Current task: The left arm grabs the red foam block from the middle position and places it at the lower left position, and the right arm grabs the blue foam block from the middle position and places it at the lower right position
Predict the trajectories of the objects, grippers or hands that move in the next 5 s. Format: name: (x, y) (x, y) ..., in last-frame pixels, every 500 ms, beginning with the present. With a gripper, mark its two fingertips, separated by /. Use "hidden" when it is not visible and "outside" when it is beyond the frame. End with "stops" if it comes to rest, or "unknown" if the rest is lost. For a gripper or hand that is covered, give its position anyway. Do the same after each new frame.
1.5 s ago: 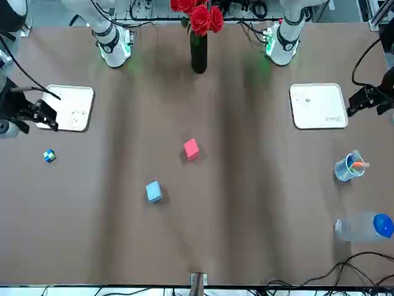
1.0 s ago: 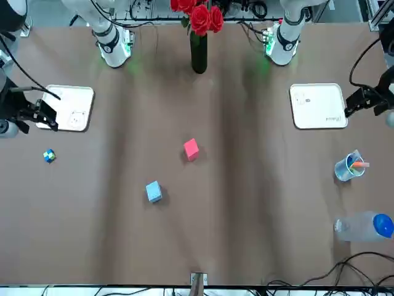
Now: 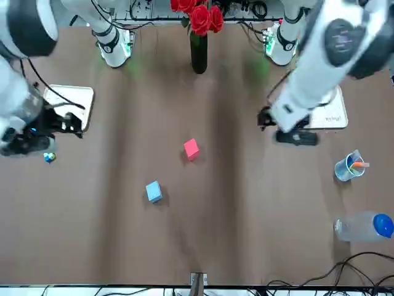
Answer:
left gripper: (82, 138)/(80, 122) (94, 146)/(92, 132) (107, 154)/(105, 143) (119, 161)/(116, 151) (130, 167)/(127, 157) (142, 174)/(139, 164) (156, 180)/(154, 169) (155, 194)/(160, 177) (155, 198)/(160, 180) (156, 198)/(160, 182) (156, 198)/(160, 183)
right gripper: (262, 130)/(259, 117) (234, 141)/(231, 128) (205, 151)/(204, 140) (192, 155)/(194, 145) (189, 153)/(195, 145) (185, 152)/(196, 146) (184, 153)/(197, 147) (185, 154)/(197, 148) (198, 156)/(209, 150) (214, 159)/(224, 153) (234, 161)/(243, 154)

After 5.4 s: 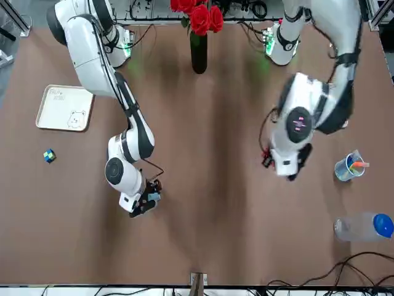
red foam block: (271, 154) (310, 138) (326, 130) (320, 117) (307, 109) (304, 107) stops
blue foam block: (153, 193) (150, 192) (126, 186) (84, 168) (59, 151) (46, 138) (39, 126) (45, 123) (47, 118) (49, 112) (47, 110)
left gripper: (156, 197)/(159, 184) (153, 197)/(156, 184) (132, 187)/(132, 178) (89, 171)/(87, 164) (64, 154)/(62, 147) (52, 141)/(50, 135) (45, 130)/(44, 124) (50, 127)/(48, 121) (52, 121)/(49, 114) (53, 114)/(50, 107) (51, 112)/(47, 103)
right gripper: (265, 161)/(271, 149) (307, 147)/(313, 132) (326, 138)/(330, 123) (321, 125)/(323, 109) (310, 117)/(310, 101) (306, 115)/(307, 98) (305, 114)/(306, 97) (311, 115)/(312, 95) (329, 126)/(328, 108) (339, 147)/(341, 127) (338, 137)/(345, 138)

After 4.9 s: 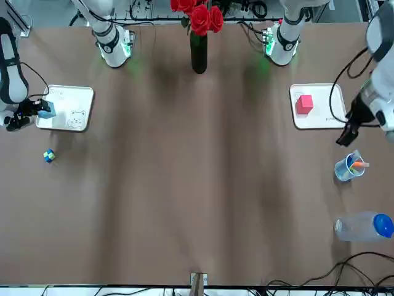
blue foam block: (47, 110) (47, 110) (49, 110) (53, 110) stops
left gripper: (50, 112)/(47, 103) (51, 112)/(47, 103) (53, 112)/(49, 103) (57, 112)/(53, 102) (51, 109)/(46, 99) (42, 105)/(36, 96) (39, 124)/(35, 114) (40, 142)/(39, 131) (42, 144)/(42, 130) (44, 142)/(42, 129) (39, 132)/(38, 117)
right gripper: (338, 143)/(347, 146) (338, 115)/(340, 107) (339, 101)/(339, 88) (342, 97)/(342, 82) (343, 94)/(343, 79) (343, 92)/(344, 76) (345, 92)/(345, 75) (345, 92)/(345, 75) (344, 93)/(344, 76) (342, 96)/(343, 80) (342, 96)/(342, 80)

